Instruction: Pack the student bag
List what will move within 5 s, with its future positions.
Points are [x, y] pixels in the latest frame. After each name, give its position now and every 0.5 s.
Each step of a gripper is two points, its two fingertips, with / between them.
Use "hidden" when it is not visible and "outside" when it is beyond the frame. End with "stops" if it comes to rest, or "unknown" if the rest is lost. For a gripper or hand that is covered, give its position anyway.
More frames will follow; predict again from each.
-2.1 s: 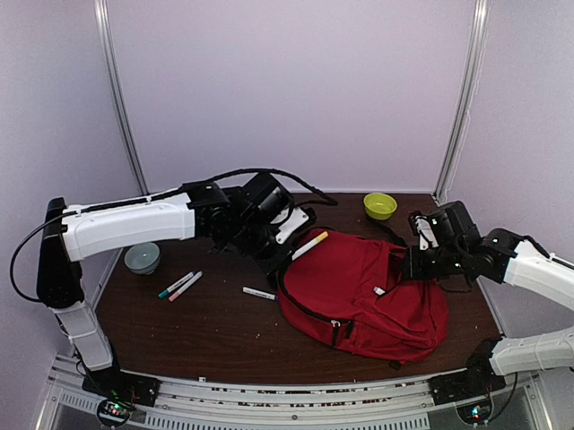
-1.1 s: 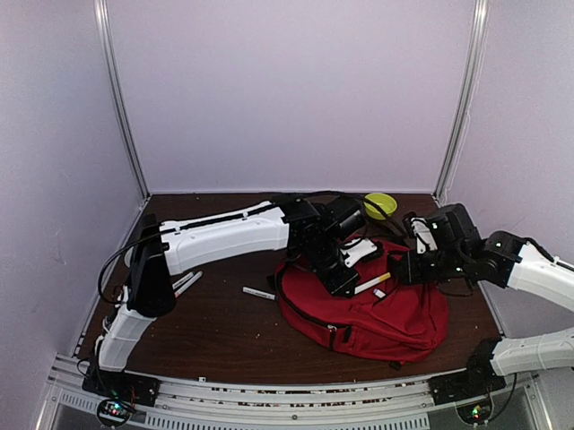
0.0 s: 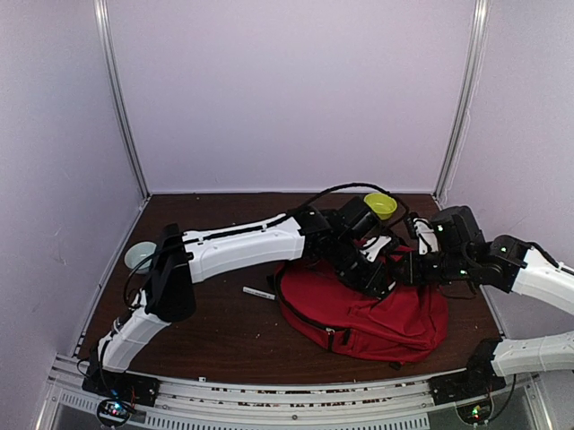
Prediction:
white marker with purple cap: [263, 294] [263, 294] [263, 294] [263, 294] [263, 294] [261, 297] [260, 299] [256, 305] [249, 317] [244, 327] [244, 327]
robot's left gripper: [383, 296]/[387, 297] [377, 304]/[390, 308] [352, 267]/[376, 283] [242, 251]/[268, 276] [239, 270]/[249, 302] [257, 282]/[258, 306] [257, 292]/[259, 306] [249, 309]/[250, 311] [233, 329]/[236, 332] [225, 306]/[241, 320] [188, 284]/[220, 301]

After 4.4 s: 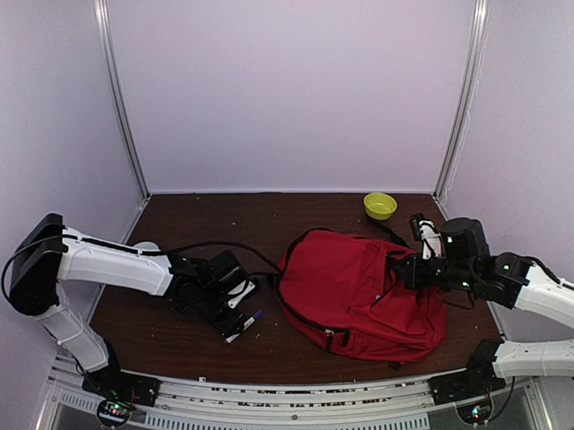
white marker with purple cap: [244, 327] [244, 327] [244, 327] [245, 326] [243, 321] [262, 268] [301, 259] [351, 275] [383, 286] hidden hidden
robot's left gripper: [229, 318]/[241, 330] [185, 279]/[219, 296] [211, 324]/[230, 340] [224, 334]/[235, 345] [230, 335]/[232, 337] [238, 279]/[240, 281] [275, 267]/[276, 269] [332, 281]/[333, 284] [363, 296]/[364, 298] [377, 302]/[379, 303] [382, 306]/[393, 310]
robot's right gripper: [393, 266]/[393, 266] [393, 266]/[394, 266] [394, 266]/[394, 266] [394, 267]/[394, 267] [395, 267]/[395, 267] [399, 266]/[399, 266] [404, 264]/[404, 264] [405, 264]/[405, 264] [401, 266]/[401, 266] [399, 268]/[399, 268] [397, 270]/[397, 270]

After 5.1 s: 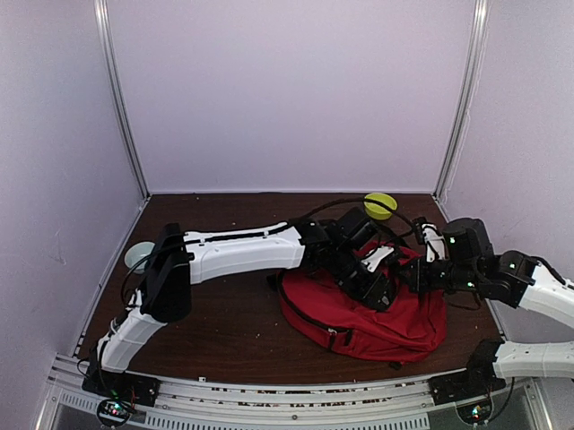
white marker with pink cap: hidden [186, 286] [186, 286] hidden [186, 286] [186, 286] [189, 286] [189, 287] [206, 293] [215, 295] [218, 295]
robot's left gripper: [380, 305]/[393, 310] [360, 268]/[374, 279] [266, 278]/[282, 293] [181, 289]/[208, 299] [167, 283]/[193, 286] [175, 287]/[198, 288] [184, 291]/[196, 291] [185, 292]/[191, 292] [200, 297]/[204, 297] [207, 300]/[219, 303] [208, 308]/[215, 310]

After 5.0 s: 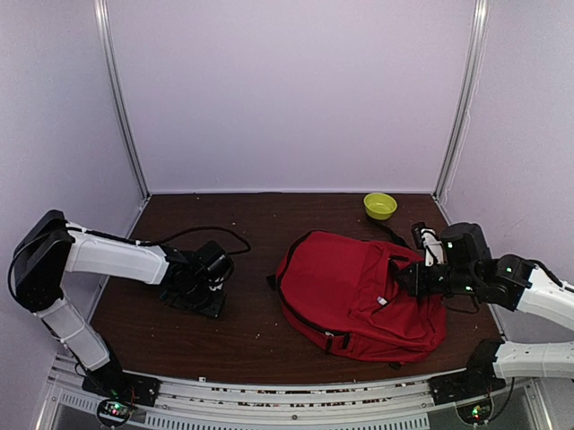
white marker with pink cap: [218, 295] [251, 287] [293, 286] [332, 291] [350, 293] [368, 296] hidden hidden hidden [370, 296] [370, 296]
robot's left gripper: [209, 308]/[215, 310] [223, 308]/[227, 309] [278, 293]/[280, 296] [312, 303]/[314, 306] [328, 306]/[330, 308] [364, 307]/[365, 307] [387, 306]/[388, 306] [387, 304]/[401, 310] [372, 284]/[394, 299] [306, 259]/[333, 282] [200, 264]/[229, 279]

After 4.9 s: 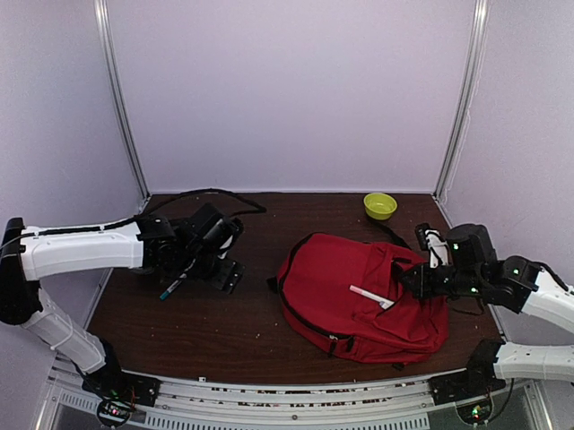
white marker with teal cap: [175, 286] [175, 286] [176, 285] [177, 285] [189, 287] [209, 297] [210, 297] [224, 295] [264, 287] [317, 282] [361, 290]
robot's left gripper: [211, 262]/[239, 278] [160, 278]/[189, 283] [161, 285]/[185, 286] [169, 289]/[183, 290] [185, 293]/[190, 294] [200, 302]/[213, 304] [200, 306]/[212, 309] [210, 305]/[213, 306] [257, 293]/[259, 295] [301, 292]/[303, 295] [348, 300]/[350, 302]

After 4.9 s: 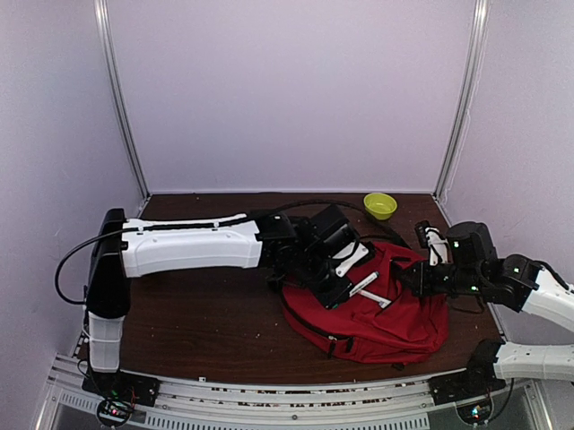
white marker with pink cap: [370, 296] [370, 296] hidden hidden [370, 296] [370, 296] [371, 296] [372, 296] [373, 301] [375, 306] [375, 308]
white marker with teal cap: [359, 288] [369, 301] [369, 304] [367, 302] [365, 299] [366, 300] [367, 300] [369, 299] [367, 302] stops
robot's left gripper: [342, 296]/[344, 298] [367, 303]/[368, 304] [393, 302]/[395, 303] [394, 299]/[403, 303] [386, 294]/[404, 302] [364, 274]/[378, 291] [338, 291]/[345, 312] [351, 287]/[355, 306] [359, 297]/[360, 303] [356, 296]/[357, 303] [350, 303]/[351, 306]

